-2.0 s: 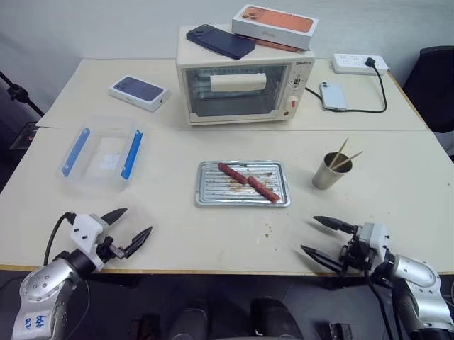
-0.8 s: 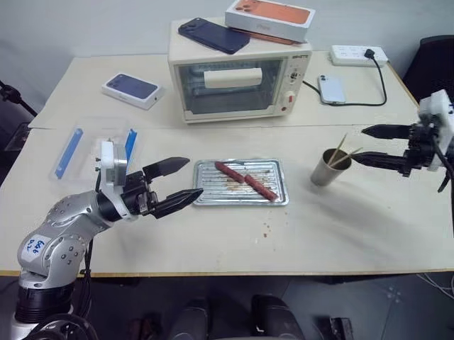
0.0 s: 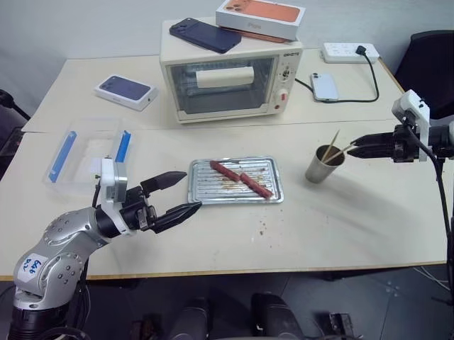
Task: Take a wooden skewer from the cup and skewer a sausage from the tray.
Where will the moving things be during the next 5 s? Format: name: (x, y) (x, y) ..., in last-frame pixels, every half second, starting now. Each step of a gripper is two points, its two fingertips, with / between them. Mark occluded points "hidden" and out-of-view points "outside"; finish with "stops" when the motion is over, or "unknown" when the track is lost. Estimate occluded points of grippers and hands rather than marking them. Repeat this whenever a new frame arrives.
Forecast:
wooden skewer: (334, 156) (332, 153) (331, 152) (328, 153) (336, 147) (322, 146) (279, 159) (236, 171) (235, 172) (179, 192) (153, 200)
left gripper: (187, 174)/(202, 203) (186, 176)/(201, 205) (184, 175)/(200, 205) (183, 176)/(199, 206) (182, 175)/(199, 205) (195, 174)/(209, 202) (216, 170)/(226, 195) (236, 166)/(243, 188) (235, 169)/(236, 173) (176, 191)/(177, 194) (152, 198)/(153, 200)
right gripper: (350, 143)/(347, 152) (348, 148)/(348, 150) (341, 141)/(338, 151) (336, 139)/(335, 144) (349, 129)/(350, 132) (341, 126)/(341, 129) (302, 137)/(303, 141) (264, 148)/(265, 152) (260, 150)/(261, 154) (318, 198)/(312, 217) (299, 186)/(288, 212)

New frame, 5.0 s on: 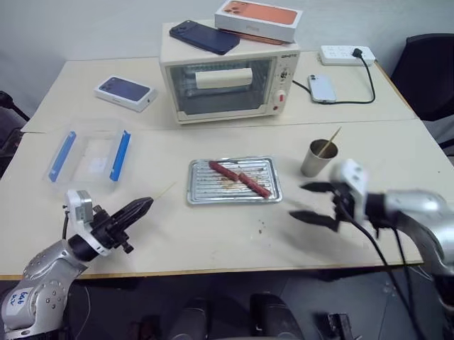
wooden skewer: (153, 200) (160, 197) (160, 198) (161, 198) (162, 197) (168, 200) (181, 206) (194, 213) (202, 217) stops
red sausage: (254, 186) (256, 186) (255, 186) (255, 185) (255, 185) (256, 188) (257, 197) (258, 206) stops
left gripper: (152, 198)/(153, 200) (158, 195)/(160, 198) (158, 197)/(160, 199) (159, 196)/(161, 199) (161, 195)/(162, 198) (166, 197)/(167, 200) (178, 204)/(179, 207) (191, 210)/(192, 213) (199, 213)/(199, 217) stops
right gripper: (299, 186)/(288, 212) (255, 174)/(242, 188) (257, 177)/(240, 195) (262, 181)/(251, 195) (261, 183)/(253, 192) (261, 186)/(256, 194) (261, 194)/(258, 202) (262, 201)/(261, 210) stops

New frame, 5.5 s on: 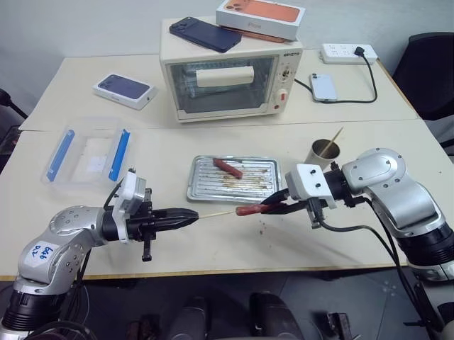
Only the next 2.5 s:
wooden skewer: (201, 217) (207, 219) (203, 216) (159, 193) (116, 170) (103, 161)
red sausage: (257, 208) (247, 214) (229, 211) (179, 186) (130, 162) (107, 150)
left gripper: (198, 214)/(199, 217) (205, 216)/(205, 219) (199, 212)/(200, 215) (154, 186)/(156, 189) (109, 160)/(111, 164) (86, 144)/(88, 147)
right gripper: (260, 203)/(260, 212) (251, 208)/(251, 217) (246, 206)/(246, 219) (262, 187)/(255, 210) (277, 168)/(264, 201) (287, 160)/(272, 199)

